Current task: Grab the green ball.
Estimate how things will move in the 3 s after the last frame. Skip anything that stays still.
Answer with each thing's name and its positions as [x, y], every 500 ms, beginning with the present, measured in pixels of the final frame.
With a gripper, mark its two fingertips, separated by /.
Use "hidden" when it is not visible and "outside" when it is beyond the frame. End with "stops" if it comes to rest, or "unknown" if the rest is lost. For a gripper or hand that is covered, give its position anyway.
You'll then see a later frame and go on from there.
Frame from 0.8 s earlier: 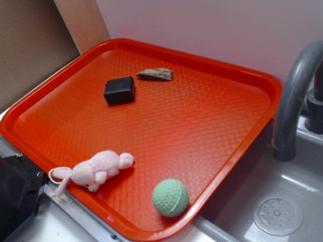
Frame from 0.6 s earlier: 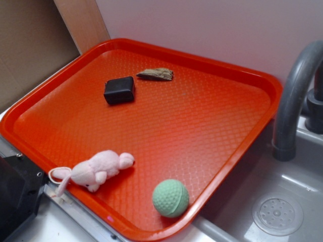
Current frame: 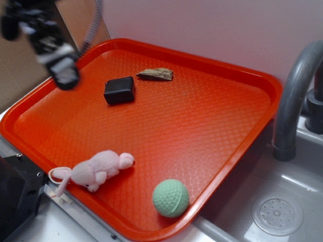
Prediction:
robot's right gripper: [67, 57]/[78, 77] [174, 136]/[164, 176] [192, 180]/[168, 219] [200, 192]/[179, 223] [190, 191]/[173, 214] [115, 61]/[111, 82] outside

